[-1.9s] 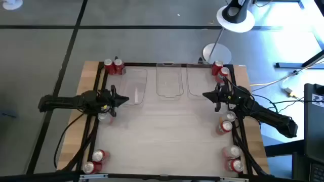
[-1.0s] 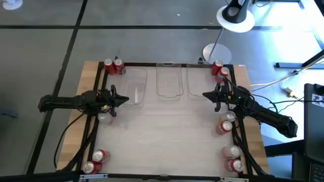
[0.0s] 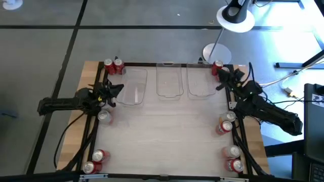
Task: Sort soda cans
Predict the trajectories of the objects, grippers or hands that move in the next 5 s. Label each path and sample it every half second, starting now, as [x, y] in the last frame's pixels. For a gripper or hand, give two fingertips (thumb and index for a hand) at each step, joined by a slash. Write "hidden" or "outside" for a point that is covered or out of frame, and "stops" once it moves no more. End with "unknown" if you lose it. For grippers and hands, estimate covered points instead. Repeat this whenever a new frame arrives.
red soda can: [217, 68] [217, 68] [217, 68] [217, 68] [217, 68] [217, 68] [217, 68] [217, 68] [217, 64] [217, 61] [215, 53]
human hand: outside outside outside outside outside outside outside [232, 179]/[231, 171] [233, 176]/[232, 169] [233, 174]/[232, 166] [230, 172]/[230, 163]
robot's right gripper: [216, 66]/[216, 66] [214, 48]/[214, 48] [213, 41]/[218, 38] [216, 53]/[225, 47] [215, 59]/[224, 53] [214, 65]/[221, 59] [215, 67]/[221, 60] [215, 68]/[220, 62] [215, 65]/[220, 60] [216, 60]/[221, 55] [211, 50]/[217, 45]

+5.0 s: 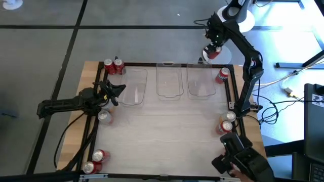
red soda can: [215, 53] [198, 59] [193, 72] [195, 78] [196, 83] [194, 83] [193, 83] [194, 82] stops
robot's right gripper: [211, 50]/[217, 45] [196, 56]/[200, 50] [195, 61]/[197, 58] [195, 63]/[197, 60] [195, 75]/[201, 67] [194, 78]/[201, 71] [191, 85]/[199, 80] [190, 87]/[199, 83] [191, 87]/[200, 83] [191, 86]/[199, 82] [192, 86]/[201, 80]

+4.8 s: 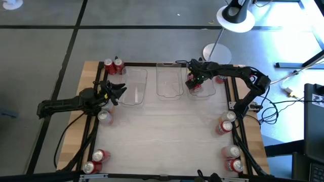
red soda can: [194, 81] [195, 79] [195, 77] [192, 76] [184, 74] [172, 85] [168, 91] [168, 92] [167, 91] [165, 92] [163, 94]
robot's left gripper: [125, 85]/[127, 88] [125, 85]/[127, 88] [125, 84]/[127, 88] [119, 77]/[121, 81] [123, 68]/[128, 76] [149, 76]/[152, 85] [160, 85]/[162, 91] [160, 86]/[163, 94] [160, 84]/[162, 92] [160, 85]/[163, 95] [158, 86]/[162, 96]
robot's right gripper: [190, 85]/[198, 81] [192, 86]/[200, 81] [195, 86]/[201, 82] [192, 77]/[199, 72] [182, 83]/[187, 76] [171, 93]/[173, 84] [167, 97]/[168, 88] [166, 98]/[167, 89] [166, 98]/[167, 89] [164, 99]/[165, 90] [163, 101]/[163, 92]

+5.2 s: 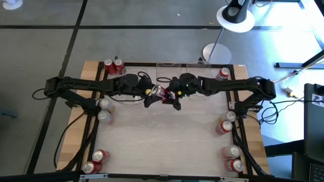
red soda can: [163, 94] [162, 95] [159, 94] [156, 87] [153, 82] [154, 81] [155, 80] [156, 79] [158, 79] [184, 60] [194, 67]
robot's left gripper: [160, 87]/[163, 97] [160, 88]/[162, 96] [157, 86]/[159, 94] [152, 78]/[152, 86] [150, 76]/[149, 82] [150, 74]/[149, 77] [152, 74]/[150, 76] [152, 74]/[151, 76] [151, 71]/[149, 74] [146, 72]/[149, 76] [147, 74]/[150, 80]
robot's right gripper: [162, 103]/[162, 94] [161, 103]/[161, 93] [174, 93]/[176, 80] [173, 94]/[174, 81] [172, 93]/[174, 80] [171, 89]/[174, 75] [163, 89]/[166, 74] [156, 88]/[158, 74] [161, 83]/[163, 72] [184, 63]/[189, 54] [193, 70]/[199, 65]

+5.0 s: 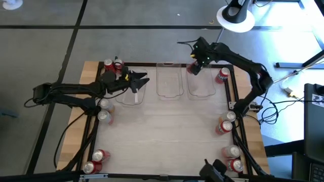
robot's left gripper: [147, 74]/[150, 80] [147, 75]/[150, 80] [147, 75]/[150, 80] [133, 67]/[140, 72] [112, 57]/[123, 60] [115, 61]/[125, 65] [113, 57]/[123, 62] [115, 61]/[124, 67] stops
robot's right gripper: [193, 70]/[199, 65] [191, 75]/[197, 70] [192, 71]/[199, 64] [192, 63]/[198, 56] [177, 71]/[181, 63] [177, 78]/[181, 70] [176, 79]/[180, 72] stops

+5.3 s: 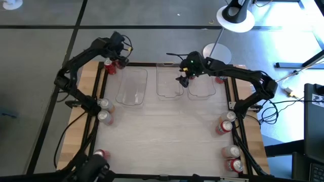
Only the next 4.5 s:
red soda can: [119, 62] [134, 59] [151, 84] [155, 112] [155, 114] stops
robot's left gripper: [114, 56]/[122, 61] [127, 55]/[134, 61] [147, 78]/[151, 87] [150, 103]/[153, 113] [152, 107]/[153, 116] [153, 106]/[155, 117] [145, 104]/[148, 116] [145, 112]/[148, 123] [149, 109]/[152, 120] [149, 108]/[153, 118]
robot's right gripper: [176, 78]/[180, 71] [177, 73]/[180, 64] [178, 85]/[180, 75] [179, 97]/[181, 87] [180, 102]/[183, 93] [179, 102]/[182, 92] [170, 106]/[171, 96] [155, 115]/[156, 104] [153, 117]/[153, 107] [154, 118]/[154, 108]

